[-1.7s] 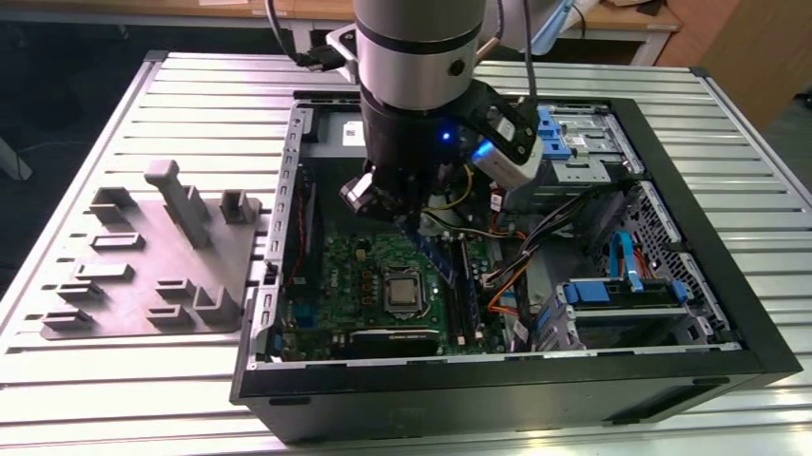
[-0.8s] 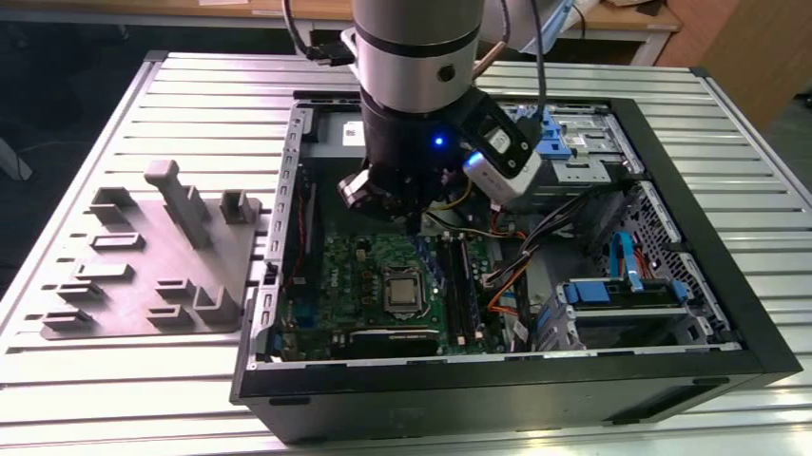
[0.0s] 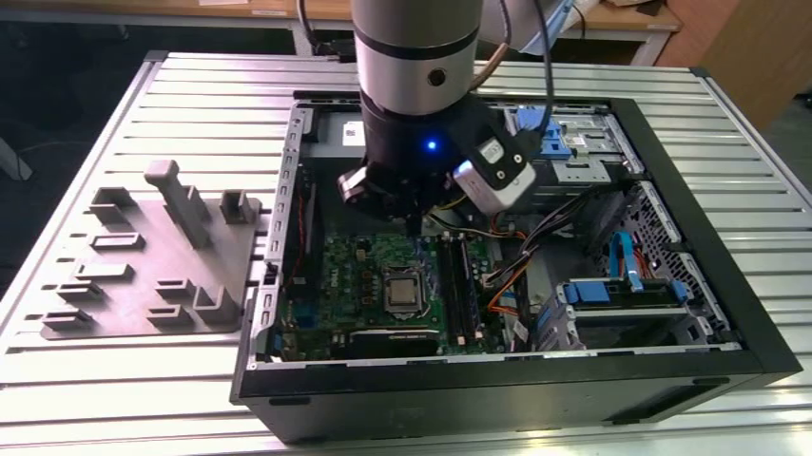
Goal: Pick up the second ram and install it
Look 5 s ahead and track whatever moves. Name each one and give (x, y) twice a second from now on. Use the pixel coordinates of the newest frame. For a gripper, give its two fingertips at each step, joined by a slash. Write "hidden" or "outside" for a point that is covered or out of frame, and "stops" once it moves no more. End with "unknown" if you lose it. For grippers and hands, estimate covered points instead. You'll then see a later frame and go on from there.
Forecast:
blue RAM stick: (412, 231) (412, 232) (413, 232) (414, 232) (414, 232) (419, 234) (428, 236) (441, 240) (450, 243) (453, 246) (456, 250)
gripper: (415, 236)/(413, 237) (416, 238)/(414, 238) (416, 239)/(415, 239) (417, 240)/(416, 240) (417, 240)/(416, 241) (422, 241)/(421, 241) (429, 243)/(428, 243) (441, 244)/(440, 244) (453, 245)/(451, 246) (456, 248)/(454, 248) (456, 251)/(455, 251)

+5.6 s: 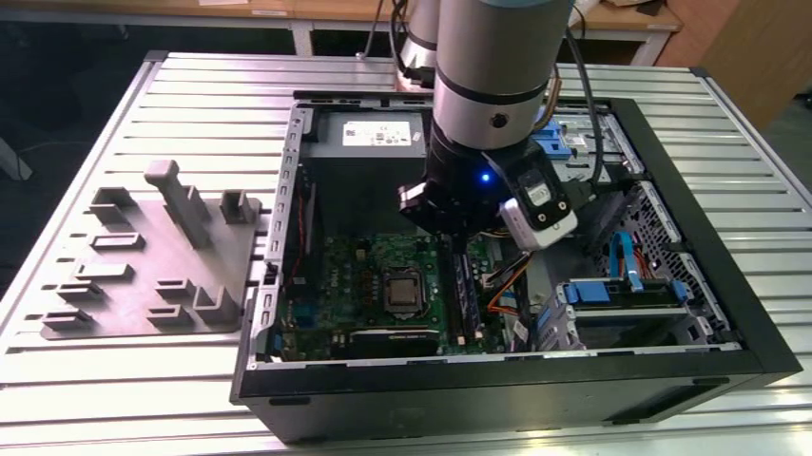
blue RAM stick: (459, 253) (459, 255) (459, 257) (462, 260) (463, 262) (463, 263) (462, 267) stops
gripper: (460, 253)/(459, 253) (460, 253)/(459, 253) (461, 255)/(460, 255) (464, 258)/(463, 258) (464, 261)/(463, 261) (464, 262)/(463, 262) (463, 264)/(462, 264) stops

